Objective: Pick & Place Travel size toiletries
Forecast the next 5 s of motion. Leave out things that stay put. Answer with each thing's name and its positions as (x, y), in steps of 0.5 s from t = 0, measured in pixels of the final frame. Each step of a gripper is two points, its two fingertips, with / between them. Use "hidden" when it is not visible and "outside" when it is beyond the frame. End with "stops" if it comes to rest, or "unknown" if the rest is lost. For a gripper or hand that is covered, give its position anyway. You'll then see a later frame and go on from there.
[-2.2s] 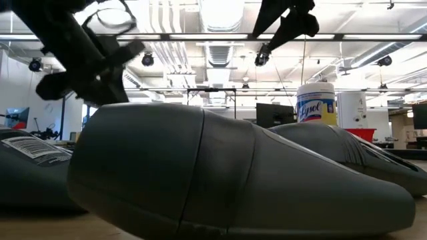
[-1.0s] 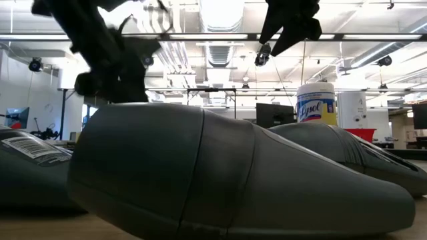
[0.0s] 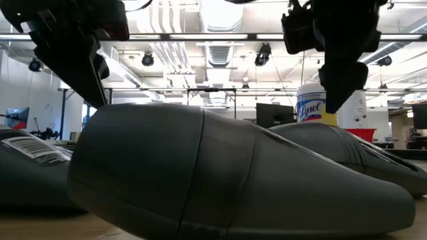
robot's left gripper: (105, 110)/(102, 107) (143, 88)/(139, 85) (128, 103)/(116, 107) (115, 101)/(102, 105) (148, 95)/(151, 87) (160, 94)/(175, 77) (182, 84)/(197, 63) (195, 76)/(191, 63) (212, 123)/(198, 114) (215, 164)/(199, 173) (241, 175)/(237, 186)
robot's right gripper: (331, 91)/(332, 112) (318, 69)/(325, 87) (313, 62)/(331, 87) (295, 56)/(319, 84) (352, 79)/(344, 94) (362, 81)/(353, 92) (339, 63)/(342, 77) (337, 62)/(340, 79) (345, 66)/(348, 85) (350, 67)/(350, 87) (351, 68)/(351, 88)

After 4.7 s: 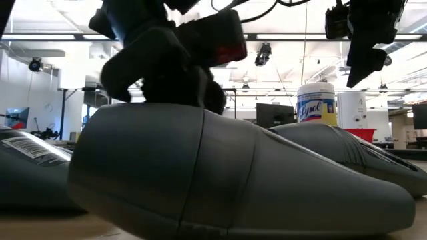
robot's left gripper: (231, 161)/(222, 170) (241, 176)/(238, 183) (206, 113)/(208, 113) (202, 90)/(209, 87) (202, 124)/(212, 120) (200, 118)/(216, 113) (202, 101)/(206, 96) (206, 99)/(210, 91) (168, 101)/(171, 87) (115, 109)/(100, 98) (106, 110)/(87, 103)
robot's right gripper: (350, 67)/(350, 88) (355, 71)/(355, 89) (354, 73)/(354, 87) (343, 76)/(347, 87) (342, 75)/(345, 86) (341, 74)/(345, 87) (330, 60)/(333, 82) (356, 70)/(349, 98) (391, 79)/(361, 111) (378, 122)/(354, 146) (367, 158)/(332, 169)

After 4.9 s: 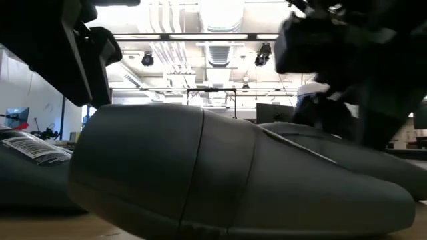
gray toiletry bottle: (235, 173) (238, 174) (247, 178) (252, 180) stops
gray ribbed bottle with black label: (335, 162) (332, 162) (328, 162) (325, 161) stops
dark gray travel bottle: hidden hidden hidden (295, 75) (294, 70) (290, 55) (287, 39) (271, 33) (250, 41) (226, 59) (205, 78)
robot's left gripper: (106, 110)/(87, 103) (109, 109)/(92, 102) (134, 89)/(127, 82) (192, 71)/(195, 56) (239, 28)/outside (242, 35)/(252, 8) (248, 46)/(256, 20) (251, 42)/(258, 14) (253, 37)/(258, 18) (241, 53)/(243, 50) (199, 69)/(200, 69)
robot's right gripper: (374, 161)/(338, 173) (366, 184)/(335, 187) (359, 127)/(341, 137) (328, 86)/(318, 96) (312, 64)/(305, 73) (313, 56)/(309, 64) (308, 46)/(303, 55) (290, 40)/(287, 50) (279, 33)/(277, 45) (296, 45)/(293, 58) (318, 46)/(323, 56)

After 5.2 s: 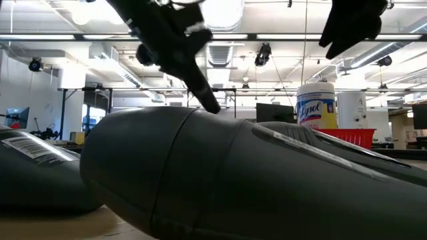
robot's left gripper: (199, 85)/(201, 85) (205, 111)/(206, 113) (203, 130)/(209, 134) (198, 75)/(204, 72) (99, 94)/(101, 85) (21, 98)/(19, 88) (21, 102)/(26, 85) (14, 129)/(32, 113) (31, 173)/(51, 171) (48, 178)/(63, 182) (53, 174)/(62, 176)
robot's right gripper: (322, 48)/(328, 59) (324, 55)/(331, 65) (327, 60)/(332, 68) (335, 60)/(337, 71) (336, 63)/(340, 80) (331, 87)/(348, 106) (328, 94)/(348, 116) (335, 92)/(351, 114) (340, 92)/(353, 114) (342, 91)/(353, 114) (338, 88)/(349, 112)

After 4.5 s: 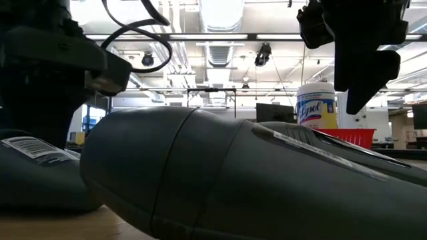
robot's left gripper: (48, 178)/(63, 182) (53, 174)/(62, 176) (165, 5)/outside outside outside outside outside outside outside outside outside
robot's right gripper: (342, 91)/(353, 114) (338, 88)/(349, 112) (299, 38)/(312, 80) outside outside outside outside outside outside outside outside

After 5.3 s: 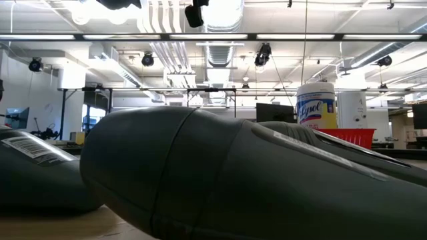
dark gray travel bottle: hidden hidden hidden hidden hidden (266, 1) (265, 43) (264, 86) (259, 111) (255, 123) hidden
robot's left gripper: outside outside outside outside outside (232, 12)/outside (214, 27)/outside (148, 61)/(160, 35) (129, 76)/(140, 46) stops
robot's right gripper: outside outside outside outside outside outside/(254, 2) (260, 54)/(275, 59) (247, 93)/(263, 103) (246, 109)/(264, 119) (237, 107)/(263, 122) (253, 93)/(272, 104)

